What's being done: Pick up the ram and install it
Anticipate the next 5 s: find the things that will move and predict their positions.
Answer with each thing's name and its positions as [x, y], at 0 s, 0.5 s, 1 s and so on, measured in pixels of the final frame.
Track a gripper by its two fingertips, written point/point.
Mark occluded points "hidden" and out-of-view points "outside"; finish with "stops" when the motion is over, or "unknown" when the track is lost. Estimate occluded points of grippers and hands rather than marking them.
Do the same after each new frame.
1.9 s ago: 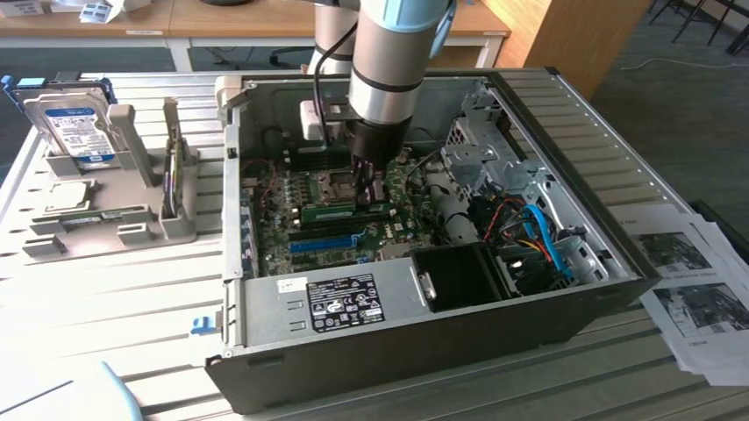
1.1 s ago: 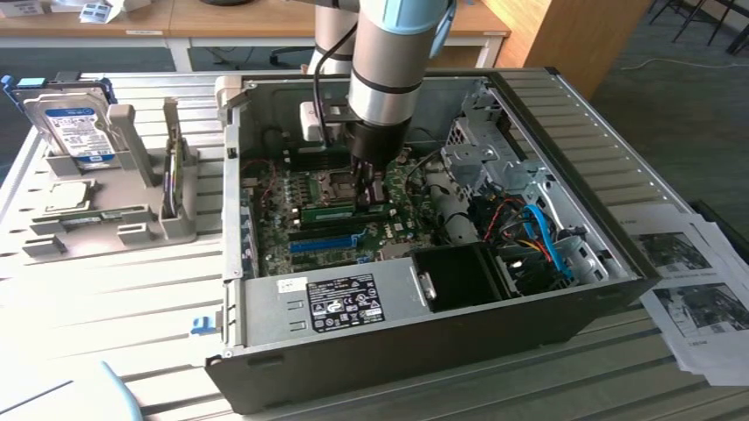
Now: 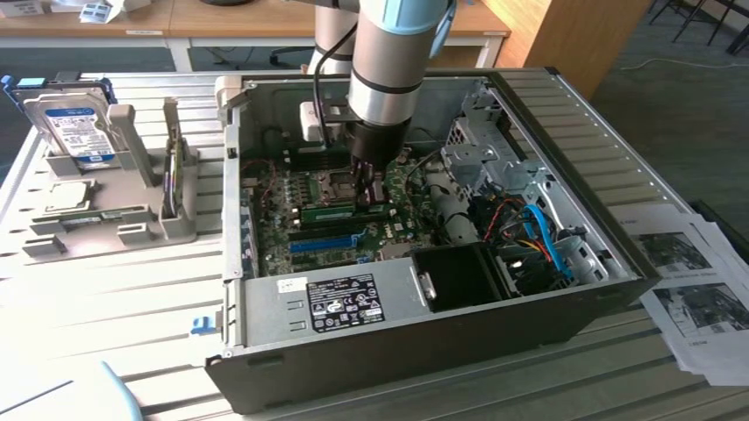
robot gripper: [363, 212]/[362, 207] [363, 212]/[362, 207] [363, 212]/[362, 207] [363, 212]/[362, 207] [363, 210]/[362, 206] [363, 208]/[362, 204] [364, 206]/[363, 202] [364, 203]/[363, 199] [365, 200]/[364, 195] [365, 197]/[364, 192] [366, 194]/[365, 189]

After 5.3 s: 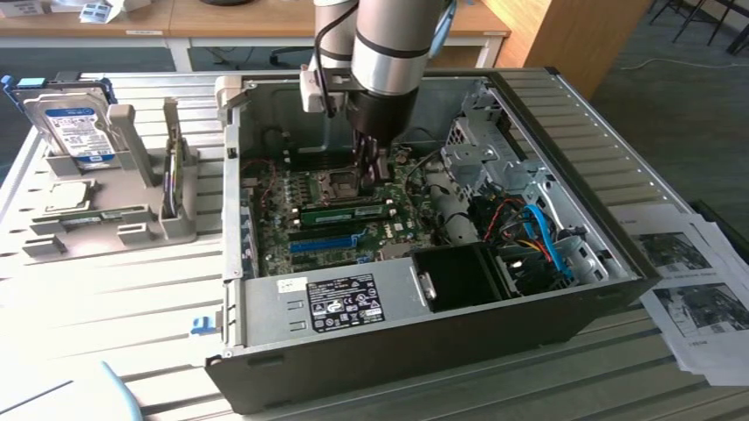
robot gripper: [366, 192]/[365, 187] [367, 189]/[365, 184] [367, 187]/[366, 182] [367, 184]/[366, 179] [367, 181]/[366, 177] [367, 180]/[366, 175] [367, 179]/[366, 174] stops

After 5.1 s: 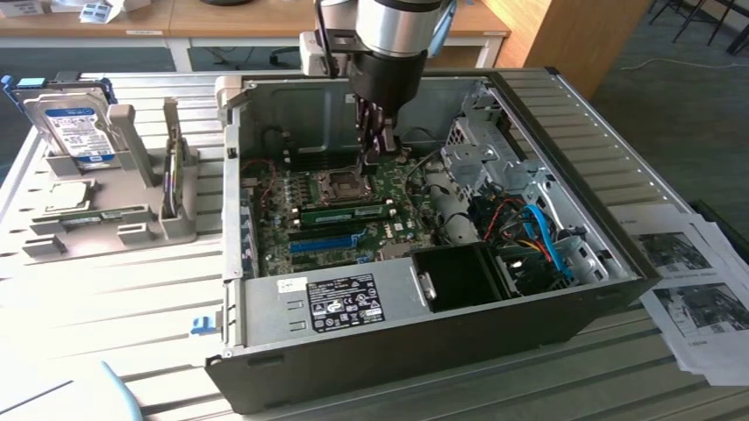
robot gripper: [367, 173]/[366, 168] [367, 172]/[366, 168] [367, 172]/[366, 167] [367, 171]/[366, 167] [367, 171]/[366, 166] [367, 171]/[366, 166] [367, 171]/[366, 166] [370, 171]/[368, 166] [375, 170]/[374, 165] [382, 169]/[380, 165] [388, 169]/[387, 164]

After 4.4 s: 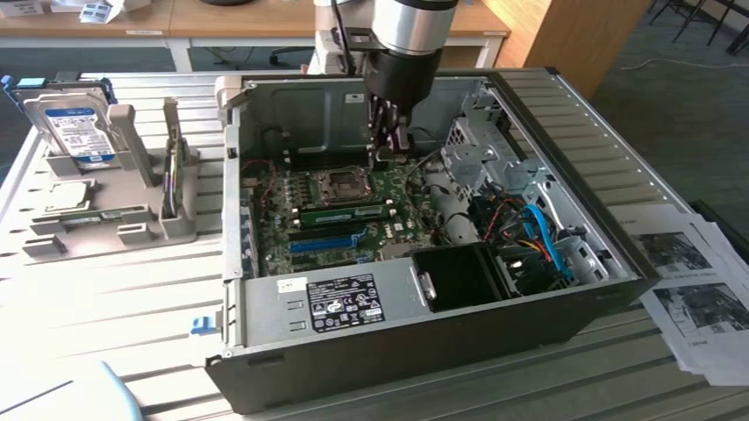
robot gripper: [380, 170]/[379, 165] [387, 169]/[386, 164] [392, 168]/[391, 164] [396, 168]/[394, 164] [396, 169]/[394, 165] [396, 171]/[394, 166] [395, 173]/[394, 169] [395, 177]/[393, 172] [394, 179]/[393, 175] stops

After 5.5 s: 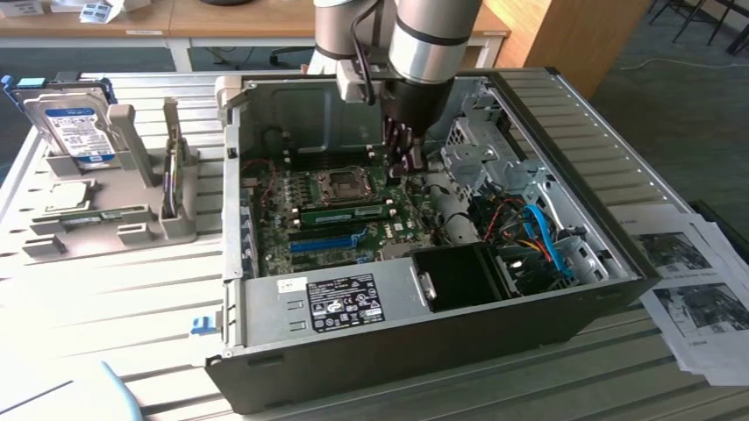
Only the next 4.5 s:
robot gripper: [393, 185]/[392, 180] [393, 187]/[391, 182] [392, 189]/[391, 184] [392, 191]/[391, 186] [392, 192]/[391, 188] [391, 195]/[390, 190] [391, 196]/[390, 192] stops

